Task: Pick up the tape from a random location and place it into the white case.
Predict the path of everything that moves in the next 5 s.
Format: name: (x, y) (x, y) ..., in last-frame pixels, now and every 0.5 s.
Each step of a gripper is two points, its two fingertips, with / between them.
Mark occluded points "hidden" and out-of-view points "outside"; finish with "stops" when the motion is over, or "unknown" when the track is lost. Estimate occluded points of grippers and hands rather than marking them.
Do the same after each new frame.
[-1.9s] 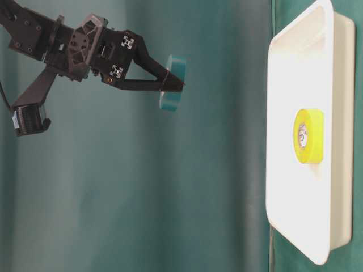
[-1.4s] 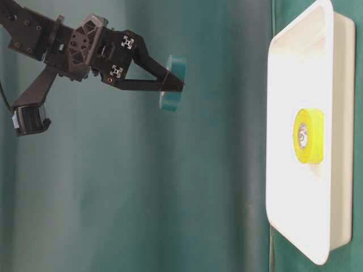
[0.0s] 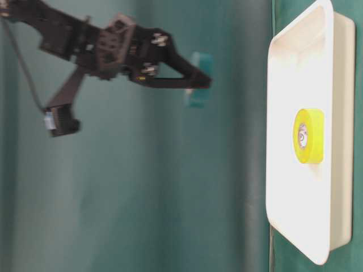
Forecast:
teal tape roll: (199, 80) (237, 77) (275, 75) (313, 73) stops
right gripper: (210, 83)/(206, 82) (249, 79)/(243, 79) (287, 76)/(281, 76) (325, 73)/(318, 73) (268, 73)/(261, 73) (209, 74)/(203, 74) (182, 81)/(171, 87) (157, 69)/(150, 66) (123, 36)/(130, 11) outside outside

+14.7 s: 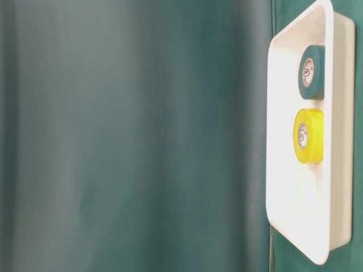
white tape roll: hidden hidden hidden (126, 230) (131, 210) (137, 190) (138, 190) (155, 187) (163, 188) (165, 189) (195, 190)
left gripper: outside outside outside (141, 222)/(134, 209) (143, 206)/(138, 199) (146, 190)/(142, 188) (147, 190)/(143, 188) (164, 188)/(160, 186) (171, 190)/(167, 188) (172, 190)/(168, 188) (203, 191)/(198, 189)

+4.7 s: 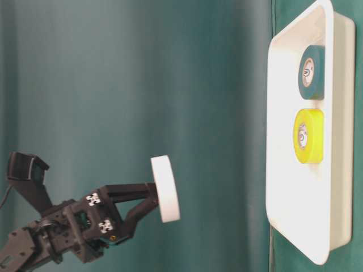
white tape roll: (166, 189) (220, 190) (278, 192) (299, 193) (312, 193) stops
left gripper: (173, 190)/(169, 188) (228, 192)/(223, 190) (287, 193)/(281, 191) (295, 192)/(290, 189) (294, 190)/(289, 186) (291, 190)/(286, 187) (262, 189)/(257, 186) (233, 187)/(228, 184) (237, 178)/(219, 170) (189, 201)/(176, 187) (135, 243)/(133, 219)

